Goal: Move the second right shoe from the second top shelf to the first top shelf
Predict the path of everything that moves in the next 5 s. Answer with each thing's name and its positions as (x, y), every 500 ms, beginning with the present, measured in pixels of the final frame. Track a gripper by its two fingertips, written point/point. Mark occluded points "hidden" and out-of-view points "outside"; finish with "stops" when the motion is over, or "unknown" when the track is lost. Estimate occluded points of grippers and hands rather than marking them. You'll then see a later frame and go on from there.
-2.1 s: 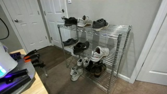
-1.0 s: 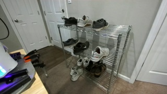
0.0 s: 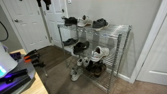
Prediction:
gripper: (48, 10)/(41, 7) (56, 18)/(49, 16) (55, 18)/(48, 15) (59, 19)/(53, 17) (67, 28)/(62, 26) (70, 36)/(65, 33) (74, 39)/(69, 36) (74, 40)/(69, 37) (75, 43)/(71, 40) (77, 47)/(73, 44) (79, 49)/(75, 46)

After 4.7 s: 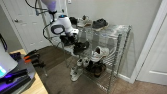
black sneaker with white swoosh: (81, 48) (81, 48) (81, 48) (81, 48) (80, 49) (79, 51) (76, 50) (69, 46) (62, 41) (56, 32) (52, 23)
gripper: (77, 48)/(73, 45) (82, 48)/(78, 44) (86, 48)/(81, 44) (84, 50)/(79, 46) (83, 51)/(80, 49) (80, 53)/(79, 52) (75, 55)/(74, 55) (66, 54)/(66, 54) (59, 44)/(59, 44) (55, 30)/(55, 31) (52, 23)/(51, 23)

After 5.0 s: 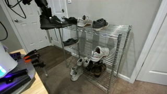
black sneaker with white swoosh: (52, 23) (57, 20) (59, 21) (60, 22) (61, 21) (65, 16) (66, 12) (67, 13) (70, 16) (72, 18) (74, 17)
gripper: (52, 23)/(51, 23) (57, 20)/(57, 20) (60, 25)/(59, 25) (59, 25)/(59, 25) (60, 25)/(59, 25) (65, 20)/(64, 20) (63, 15)/(62, 15) (62, 16)/(62, 16) (68, 16)/(68, 16) (68, 20)/(68, 20) (70, 19)/(70, 19)

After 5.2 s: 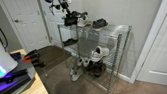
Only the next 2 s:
black sneaker with white swoosh: (76, 17) (74, 19) (72, 21) stops
gripper: (72, 19)/(72, 19) (73, 19)/(73, 19) (72, 19)/(72, 19) (68, 14)/(67, 13) (64, 11)/(64, 10)

